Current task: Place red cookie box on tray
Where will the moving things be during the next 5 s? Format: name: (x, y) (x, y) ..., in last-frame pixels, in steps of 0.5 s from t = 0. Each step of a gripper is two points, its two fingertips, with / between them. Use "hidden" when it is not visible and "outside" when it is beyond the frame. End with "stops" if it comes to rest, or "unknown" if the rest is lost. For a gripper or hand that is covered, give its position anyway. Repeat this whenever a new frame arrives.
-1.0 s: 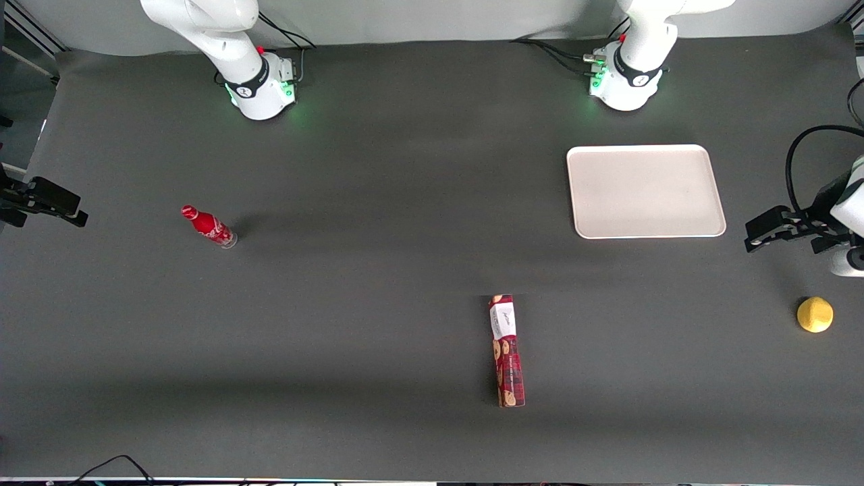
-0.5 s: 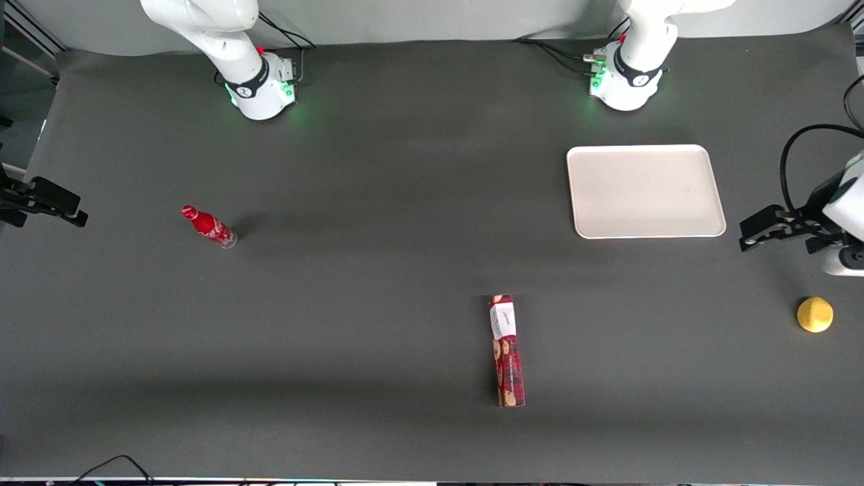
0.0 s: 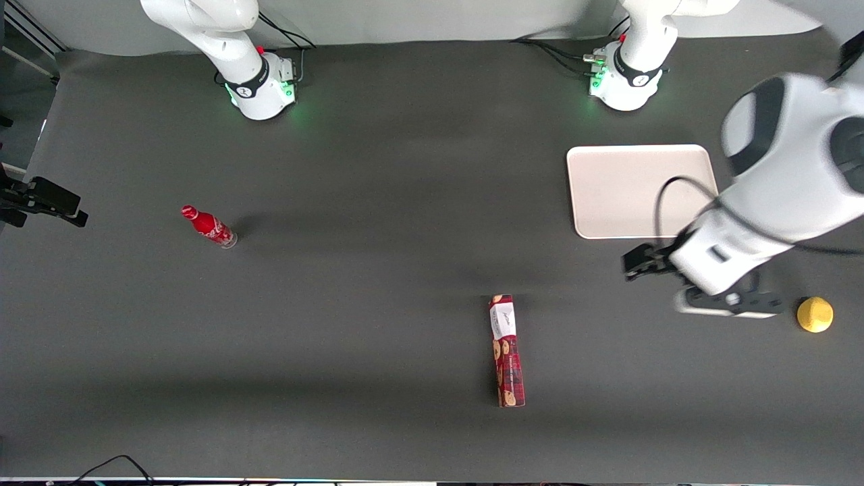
red cookie box: (506, 351) (506, 351) (506, 351) (506, 351) (508, 350) (530, 344) (640, 307) (729, 242) (758, 204) (729, 187) (724, 186)
gripper: (631, 275)/(683, 279) (530, 320)/(574, 320) (498, 344)/(537, 342) (490, 349)/(525, 346) (502, 350)/(508, 349) (522, 343)/(525, 343) (639, 306)/(643, 306) (729, 237)/(733, 237) (750, 198)/(754, 198) (723, 185)/(727, 185) (719, 186)/(723, 186)

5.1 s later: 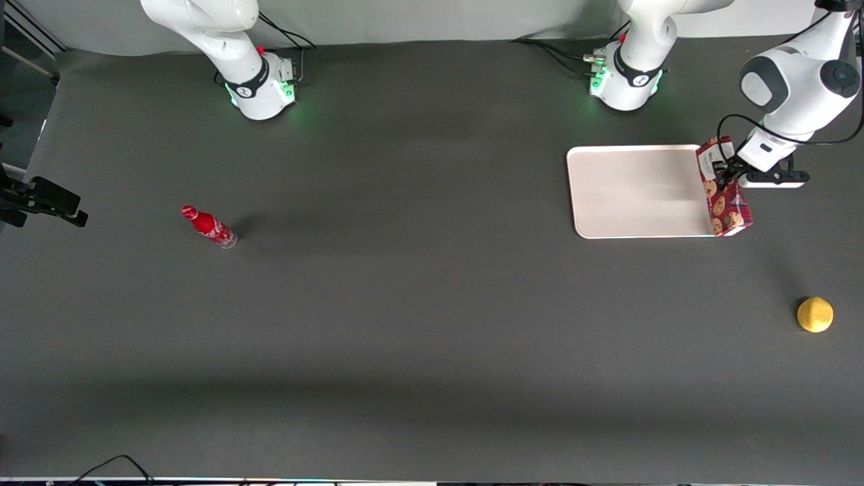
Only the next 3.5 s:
gripper: (720, 186)/(723, 186) (717, 186)/(720, 186) (710, 185)/(713, 184) (709, 185)/(713, 185) (698, 184)/(728, 183) (716, 189)/(755, 189) (732, 199)/(783, 196) (746, 202)/(808, 203)

